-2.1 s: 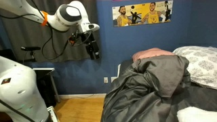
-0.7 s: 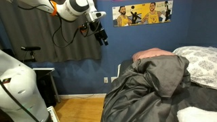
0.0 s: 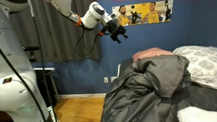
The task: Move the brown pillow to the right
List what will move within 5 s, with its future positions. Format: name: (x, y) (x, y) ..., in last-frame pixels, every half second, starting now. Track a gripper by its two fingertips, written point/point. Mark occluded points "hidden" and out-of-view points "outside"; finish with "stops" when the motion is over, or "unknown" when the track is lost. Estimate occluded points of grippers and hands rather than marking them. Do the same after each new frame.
pinkish-brown pillow: (155, 60) (155, 60) (155, 60) (155, 60) (155, 60) (155, 60) (155, 60) (155, 58) (155, 55) (165, 48) (177, 43)
gripper: (127, 38)/(121, 43) (127, 36)/(120, 41) (130, 37)/(124, 45) (135, 45)/(130, 53) (140, 49)/(134, 56) (142, 55)/(136, 60) (146, 58)/(142, 61) (143, 58)/(142, 58) (147, 42)/(146, 43) (157, 28)/(156, 29) (168, 18)/(167, 19)

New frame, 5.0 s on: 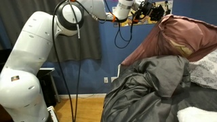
pinkish-brown pillow: (177, 43) (182, 42) (185, 42) (191, 42) (198, 44) (208, 52) (210, 69) (198, 75) (176, 97) stops
gripper: (168, 18)/(167, 19) (174, 15)/(173, 16) (174, 16)/(174, 17) (199, 7)/(198, 8) outside outside outside (196, 28)/(196, 32) (180, 11)/(176, 21) (158, 15)/(154, 21) (156, 17)/(152, 22)

